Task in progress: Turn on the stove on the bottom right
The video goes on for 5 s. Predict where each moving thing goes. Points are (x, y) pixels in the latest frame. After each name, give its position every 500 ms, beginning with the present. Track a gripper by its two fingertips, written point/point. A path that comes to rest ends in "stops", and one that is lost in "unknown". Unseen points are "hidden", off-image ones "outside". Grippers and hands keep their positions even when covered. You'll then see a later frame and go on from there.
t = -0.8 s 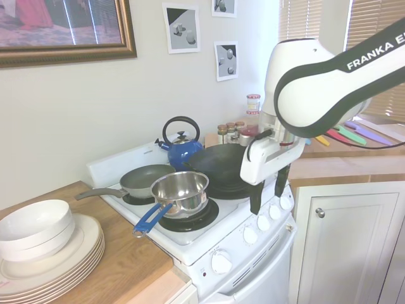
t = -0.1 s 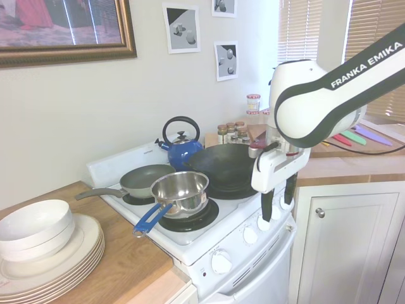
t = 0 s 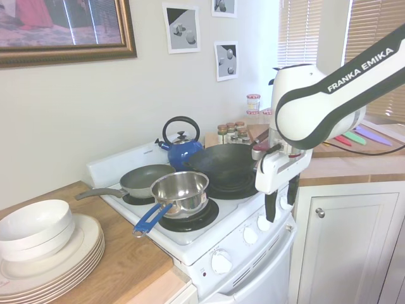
gripper: (287, 203)/(271, 217) (294, 208)/(280, 222) (300, 206)/(290, 216) (300, 204)/(296, 208) (296, 200)/(296, 200) (297, 200)/(297, 200) (295, 199)/(295, 199) (291, 199)/(291, 199) (290, 197)/(290, 197) (288, 198)/(288, 198) (287, 198)/(287, 198)

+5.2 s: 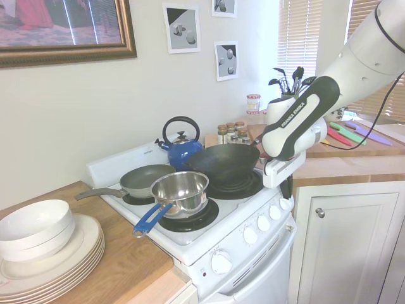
gripper: (286, 198)/(286, 198) (284, 201)/(284, 201) (283, 207)/(283, 207) (283, 208)/(283, 208) (285, 210)/(285, 210) (287, 212)/(287, 212) (287, 211)/(287, 211) (285, 206)/(285, 206) (284, 206)/(284, 206) (281, 203)/(278, 205) (282, 201)/(273, 206)

